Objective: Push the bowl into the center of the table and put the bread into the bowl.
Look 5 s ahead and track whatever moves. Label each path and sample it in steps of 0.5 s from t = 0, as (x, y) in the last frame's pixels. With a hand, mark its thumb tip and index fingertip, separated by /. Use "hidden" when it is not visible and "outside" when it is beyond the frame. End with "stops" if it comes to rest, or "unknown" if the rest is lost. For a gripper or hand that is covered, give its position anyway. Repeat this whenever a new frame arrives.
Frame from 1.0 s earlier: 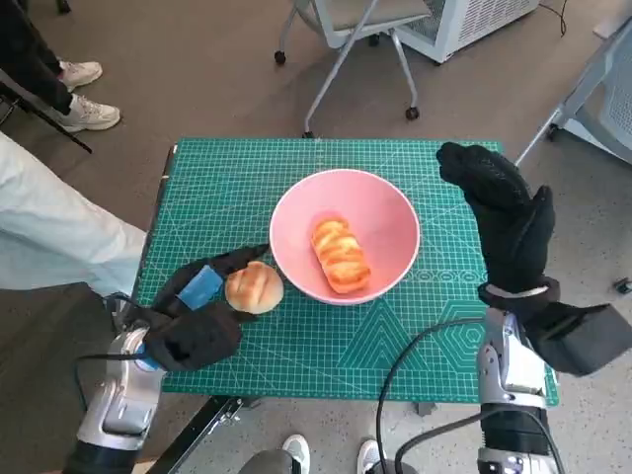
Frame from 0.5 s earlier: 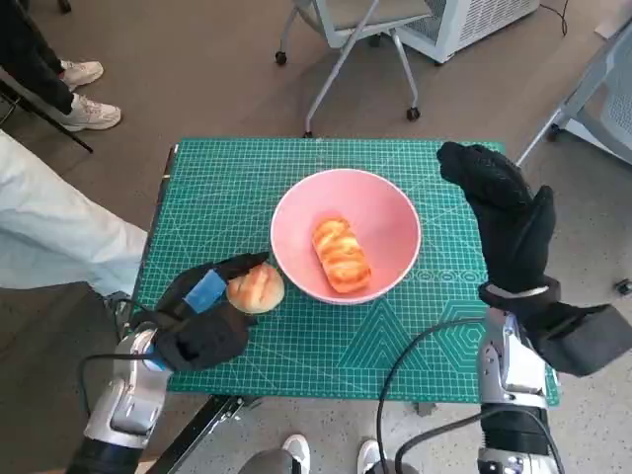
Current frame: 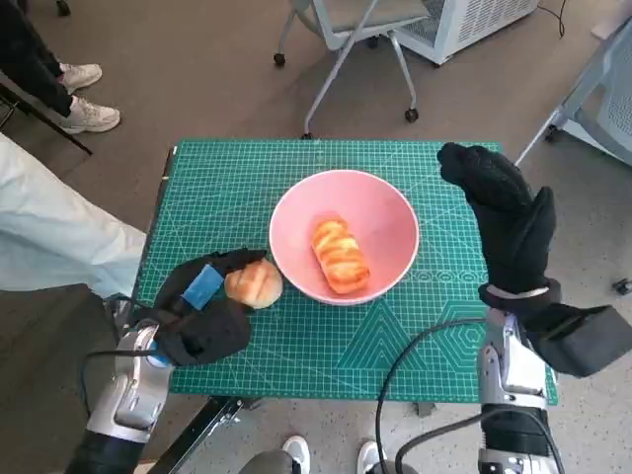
round bread bun: (253, 283) (251, 286) (236, 277) (224, 244) (256, 202) (310, 194) (365, 208) (368, 234) (365, 232) (370, 234) (371, 235)
hand on the left: (253, 310)/(266, 254) (252, 308)/(265, 263) (236, 298)/(250, 255) (224, 270)/(240, 224) (252, 234)/(276, 187) (304, 223)/(334, 180) (355, 230)/(391, 193) (359, 252)/(404, 207) (360, 259)/(398, 196) (329, 207)/(364, 119) (304, 199)/(339, 89)
hand on the right: (546, 189)/(441, 153) (545, 188)/(441, 153) (544, 188)/(440, 153) (543, 186)/(439, 152) (543, 185)/(439, 151) (544, 186)/(440, 152) (547, 188)/(440, 153) (554, 192)/(446, 155) (561, 191)/(449, 152) (568, 183)/(451, 142) (569, 170)/(446, 124)

